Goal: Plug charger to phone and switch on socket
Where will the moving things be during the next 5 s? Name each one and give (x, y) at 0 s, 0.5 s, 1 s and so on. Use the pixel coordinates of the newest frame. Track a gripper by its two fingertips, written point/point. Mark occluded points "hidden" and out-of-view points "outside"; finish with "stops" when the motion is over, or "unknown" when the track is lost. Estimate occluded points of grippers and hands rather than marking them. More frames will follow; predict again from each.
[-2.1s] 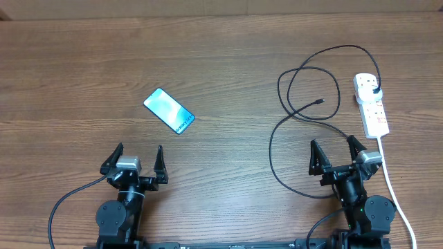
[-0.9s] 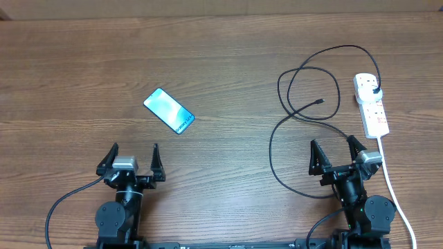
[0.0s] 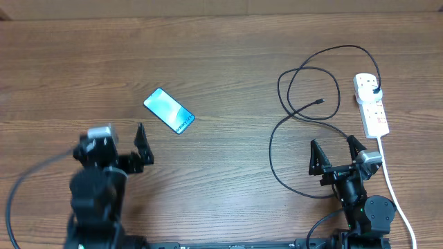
robot's left gripper: (98, 132)/(139, 126) (129, 84)/(169, 84) (145, 106)/(175, 87) (150, 108)/(177, 88) (156, 122)/(179, 101) (156, 118)/(179, 98) (157, 123)/(179, 103) (157, 124)/(178, 103) (157, 123)/(176, 108) (154, 122)/(181, 110) (153, 121)/(181, 109)

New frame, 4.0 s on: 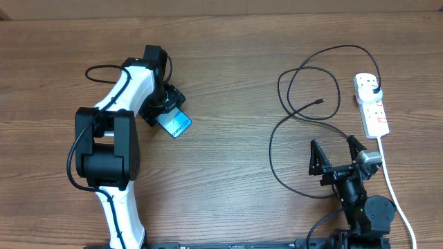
Galaxy phone with blue screen: (167, 113) (167, 114) (166, 114) (166, 114) (164, 115) (163, 116) (167, 122) (167, 118) (193, 120) (211, 118) (215, 115)
robot's left gripper: (157, 123)/(176, 108) (154, 122)/(181, 110) (153, 121)/(181, 109) (152, 123)/(179, 108) (152, 124)/(176, 110) (154, 123)/(174, 111) (158, 129)/(178, 117) (160, 126)/(180, 115) (187, 127)/(205, 114) (205, 125)/(218, 107) (209, 123)/(221, 103)

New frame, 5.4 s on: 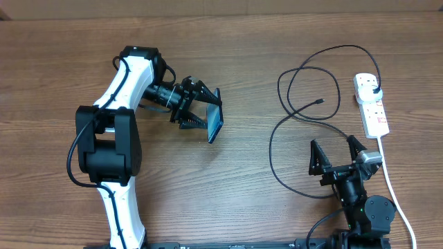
robot's right gripper: (315, 141)/(349, 137) (315, 141)/(349, 137) (298, 153)/(316, 145) (303, 146)/(321, 141) (297, 115)/(321, 116) (224, 136)/(250, 132) (211, 134)/(243, 136) (213, 117)/(246, 125) (202, 121)/(234, 127) (205, 118)/(227, 120) (209, 117)/(227, 118)

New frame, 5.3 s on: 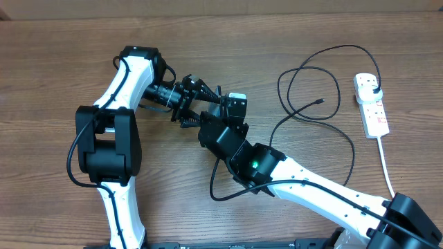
Galaxy phone with blue screen: (215, 114) (215, 114) (227, 113) (248, 110) (269, 108) (320, 109) (329, 102) (288, 112) (260, 119) (232, 126) (219, 130)
robot's left gripper: (211, 122)/(221, 102) (211, 122)/(221, 102) (211, 122)/(221, 102) (208, 124)/(221, 98) (201, 103)/(211, 75) (169, 103)/(190, 95) (76, 192)/(118, 167) (164, 126)/(175, 109) (214, 127)/(212, 107) (220, 131)/(218, 107) (219, 126)/(216, 108)
robot's right gripper: (206, 115)/(224, 116) (211, 115)/(221, 116) (216, 117)/(220, 117) (216, 118)/(217, 118) (260, 112)/(260, 112) (330, 114)/(330, 114) (331, 104)/(331, 104) (299, 112)/(299, 112) (261, 111)/(261, 111) (231, 126)/(231, 126) (225, 132)/(225, 132)

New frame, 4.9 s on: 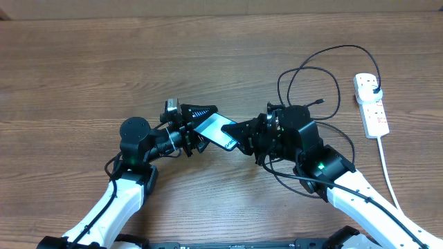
Galaxy phone with blue screen: (219, 130) (217, 129) (216, 125) (218, 135) (219, 139) (218, 140) (218, 141) (219, 142) (218, 142) (214, 125) (218, 100)
black charger cable plug: (319, 102) (319, 102) (319, 102) (319, 102) hidden hidden hidden hidden hidden (290, 84) (238, 134)
robot's left gripper: (219, 126)/(216, 108) (218, 123)/(216, 112) (218, 118)/(218, 118) (217, 126)/(217, 126) (217, 136)/(217, 136) (217, 136)/(217, 136) (217, 136)/(217, 136) (217, 136)/(217, 136) (220, 140)/(220, 140) (217, 116)/(217, 116) (223, 93)/(223, 93)
robot's right gripper: (225, 131)/(225, 131) (226, 130)/(226, 130) (227, 127)/(227, 127) (231, 118)/(239, 126) (268, 109)/(283, 118) (297, 96)/(310, 106) (298, 104)/(308, 111) (301, 107)/(301, 107) (292, 100)/(292, 100) (286, 114)/(286, 114) (240, 158)/(240, 158)

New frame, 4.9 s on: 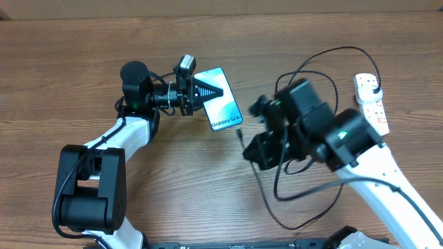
black charger cable plug: (239, 134) (234, 134) (235, 133) (231, 134) (229, 135) (230, 136) stops
robot's right gripper: (246, 155)/(246, 155) (239, 158)/(239, 158) (238, 157)/(238, 157) (236, 158)/(236, 158) (239, 161)/(239, 161) (240, 163)/(240, 163) (239, 160)/(239, 160) (243, 164)/(243, 164) (240, 166)/(240, 166) (242, 162)/(242, 162) (240, 159)/(240, 159)

